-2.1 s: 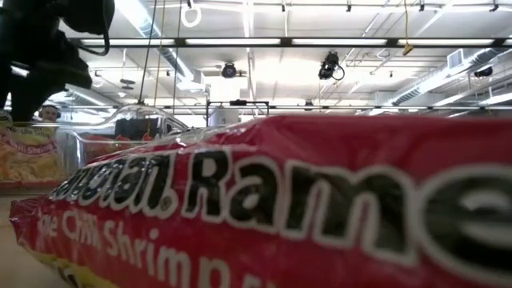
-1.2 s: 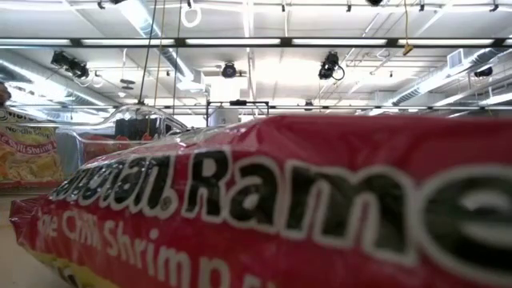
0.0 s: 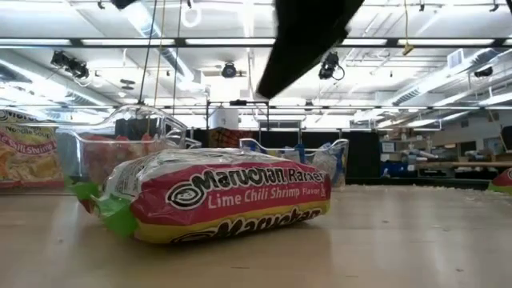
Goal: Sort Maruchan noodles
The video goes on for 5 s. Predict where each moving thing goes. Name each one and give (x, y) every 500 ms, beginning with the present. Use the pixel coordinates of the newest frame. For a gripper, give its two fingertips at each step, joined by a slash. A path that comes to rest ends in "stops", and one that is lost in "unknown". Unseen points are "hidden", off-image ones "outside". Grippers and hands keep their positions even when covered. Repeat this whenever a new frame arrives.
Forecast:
Maruchan ramen packet: (218, 196) (218, 196) (200, 190) (199, 188) (207, 170) (220, 142) (234, 114) (180, 102) (126, 90) (78, 106) (34, 141)
robot's left gripper: outside (242, 34)/outside (208, 173)/(211, 173) (216, 131)/(226, 122) (239, 149)/(248, 159) (224, 194)/(225, 214) (267, 85)/(268, 85) outside (119, 26)/(120, 26) (86, 124)/(87, 124) (34, 141)/(34, 142)
robot's right gripper: (256, 103)/(260, 104) (386, 14)/(388, 23) outside outside outside/(432, 9) outside/(433, 9) outside/(433, 10) outside/(434, 1) outside outside/(412, 2) outside/(392, 5)

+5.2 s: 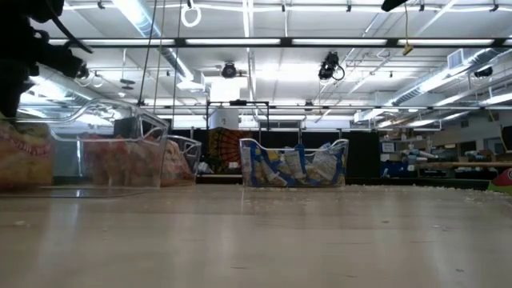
Maruchan ramen packet: (16, 155) (12, 155) (9, 154) (21, 160) (38, 166) (48, 170) (46, 169) (41, 168) (50, 159) (81, 136) (113, 112)
Maruchan ramen packet: (12, 150) hidden hidden hidden hidden (2, 152) (3, 152) (5, 153) stops
robot's left gripper: (7, 131)/(6, 131) (12, 135)/(12, 135) outside outside outside (91, 119)/(104, 114) (77, 164)/(94, 166) (49, 157)/(59, 162) (38, 159)/(44, 163) (87, 117)/(88, 117) (166, 60)/(166, 60)
robot's right gripper: outside/(384, 10) (365, 1)/(372, 17) (362, 1)/(370, 17) (362, 1)/(369, 17) (365, 3)/(369, 17) outside/(377, 14) outside/(391, 3) outside/(396, 7) outside/(401, 9) outside/(398, 8) outside/(403, 7)

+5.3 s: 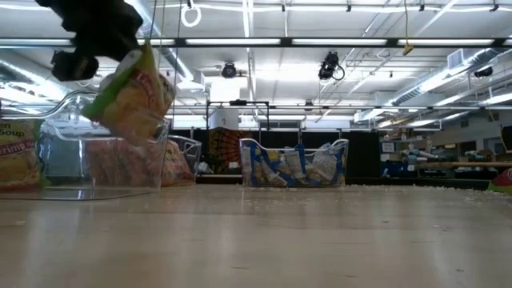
Maruchan ramen packet: (132, 98) (124, 112) (117, 126) (112, 140) (118, 147) stops
robot's left gripper: (150, 71)/(150, 71) (108, 82)/(108, 82) (111, 93)/(111, 93) (124, 93)/(124, 93) (121, 117)/(121, 113) (111, 103)/(107, 88) outside outside outside outside outside
robot's right gripper: outside outside (289, 43)/(300, 51) (218, 83)/(234, 89) (207, 100)/(223, 105) (242, 27)/(253, 45) outside outside outside outside outside

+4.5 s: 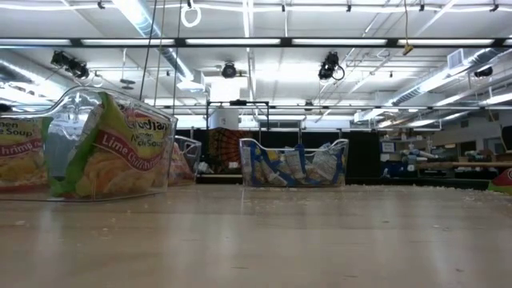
Maruchan ramen packet: hidden hidden hidden (459, 160) (271, 108) (238, 67) (258, 4) hidden hidden hidden hidden
robot's right gripper: outside outside outside outside/(509, 141) (262, 75)/(262, 75) (230, 46)/(230, 47) outside outside outside outside outside

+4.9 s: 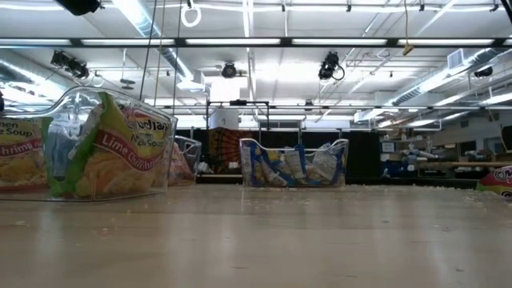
Maruchan ramen packet: hidden hidden (46, 42) (20, 134) (18, 150) (14, 155) stops
Maruchan ramen packet: (502, 182) (502, 182) (502, 182) (502, 182) (502, 182) (502, 182) (502, 182) (502, 182) (446, 125) (390, 67) (333, 121)
robot's left gripper: outside outside (53, 35)/(61, 25) (8, 113)/(24, 112) outside/(3, 124) outside outside/(5, 78) outside/(12, 86) (84, 22)/outside outside outside
robot's right gripper: outside outside outside outside outside (421, 41)/(430, 50) outside outside outside (438, 83)/(439, 83) (331, 41)/(331, 41)

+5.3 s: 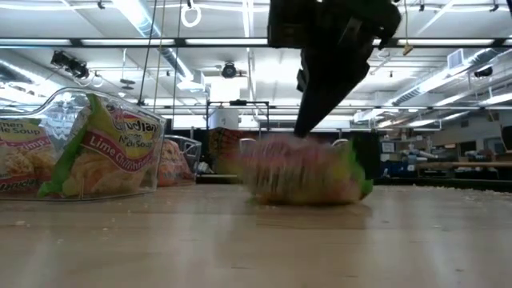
Maruchan ramen packet: (299, 170) (296, 171) (293, 173) (291, 175) (214, 65) (146, 69) (84, 108) (33, 147) (44, 150) stops
robot's left gripper: outside outside (280, 115)/(277, 127) (282, 168)/(281, 176) (241, 33)/(242, 32) outside (94, 83)/(94, 83) (12, 125)/(20, 125) (70, 85)/(90, 79) (128, 14)/(129, 11) outside
robot's right gripper: (300, 130)/(300, 131) (366, 6)/(353, 27) outside outside outside outside outside outside outside/(315, 10) outside outside

